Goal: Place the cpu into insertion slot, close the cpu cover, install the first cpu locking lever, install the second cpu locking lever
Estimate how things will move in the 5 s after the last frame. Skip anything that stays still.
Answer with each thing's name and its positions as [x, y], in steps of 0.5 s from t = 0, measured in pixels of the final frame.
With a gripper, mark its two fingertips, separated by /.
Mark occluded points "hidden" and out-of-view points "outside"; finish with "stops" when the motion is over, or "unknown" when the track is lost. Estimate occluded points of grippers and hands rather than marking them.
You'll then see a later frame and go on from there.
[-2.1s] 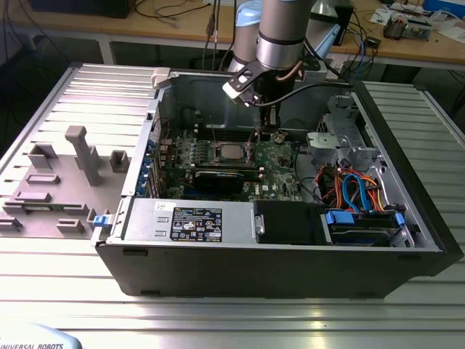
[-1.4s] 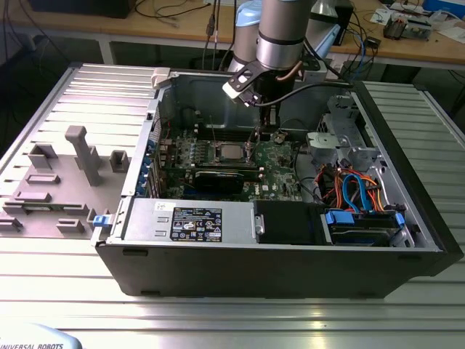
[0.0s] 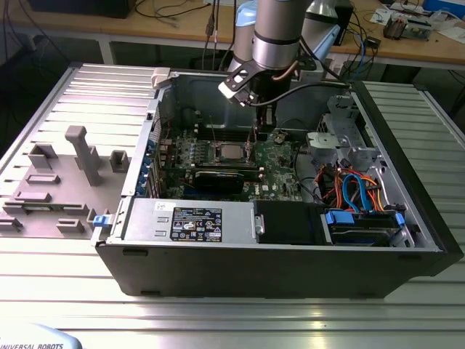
metal cpu socket cover: [251, 142] [251, 142] [251, 142] [251, 142] [250, 142] [244, 145] [233, 151] stops
gripper: [261, 140]/[261, 139] [261, 140]/[261, 139] [260, 139]/[260, 139] [259, 139]/[259, 139] [259, 139]/[259, 139] [258, 139]/[258, 139] [257, 139]/[257, 139] [257, 139]/[257, 139] [257, 139]/[257, 139] [255, 140]/[255, 140] [251, 141]/[251, 141]

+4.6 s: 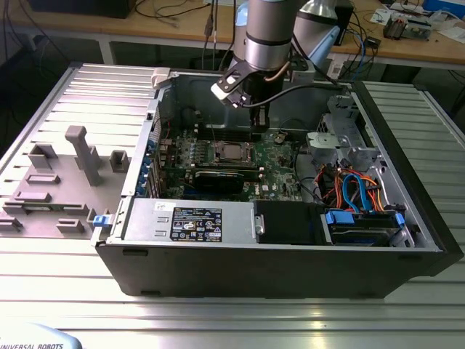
gripper: [255, 140]/[255, 140] [250, 141]/[250, 141] [246, 141]/[246, 141] [245, 141]/[245, 141] [245, 141]/[245, 141] [245, 141]/[245, 141] [243, 141]/[243, 141] [236, 144]/[236, 144] [231, 146]/[231, 145] stops

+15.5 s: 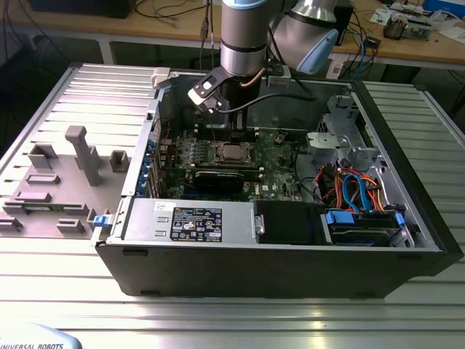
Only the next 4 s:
gripper: [235, 143]/[235, 143] [236, 139]/[236, 138] [236, 133]/[236, 133] stops

